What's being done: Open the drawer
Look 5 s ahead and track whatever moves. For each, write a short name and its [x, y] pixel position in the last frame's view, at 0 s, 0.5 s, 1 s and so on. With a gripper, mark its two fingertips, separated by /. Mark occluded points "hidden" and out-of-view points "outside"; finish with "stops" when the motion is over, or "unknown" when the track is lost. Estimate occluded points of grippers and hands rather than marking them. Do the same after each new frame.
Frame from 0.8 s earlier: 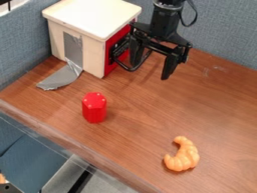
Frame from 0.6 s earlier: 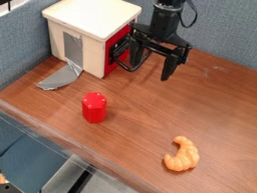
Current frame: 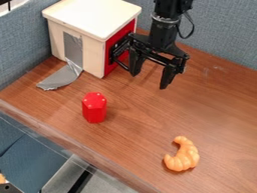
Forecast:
red-fronted wooden drawer: [102, 39] [102, 39] [102, 39] [102, 39] [102, 39] [102, 39] [102, 39] [103, 39] [107, 41] [117, 46] [126, 50]
white ball: hidden hidden hidden hidden hidden hidden hidden hidden hidden [111, 39] [120, 42]
black robot gripper: [133, 76]/[162, 89] [137, 67]/[163, 80] [143, 63]/[167, 78] [145, 61]/[167, 76] [144, 58]/[165, 73] [139, 59]/[160, 74] [135, 63]/[150, 74] [138, 67]/[144, 70] [145, 69]/[151, 72] [154, 74]/[161, 77] [165, 76]/[172, 79]

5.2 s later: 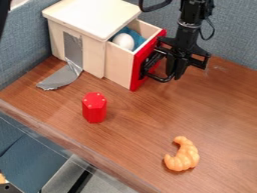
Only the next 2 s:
red-fronted wooden drawer: [129, 51] [135, 54] [141, 56] [143, 57] [145, 58]
white ball: [123, 44] [129, 46] [135, 48] [137, 49] [139, 49]
black robot gripper: [169, 77]/[176, 79] [176, 78]/[183, 80] [183, 81]/[191, 83] [186, 82]/[193, 85] [188, 84]/[195, 87]

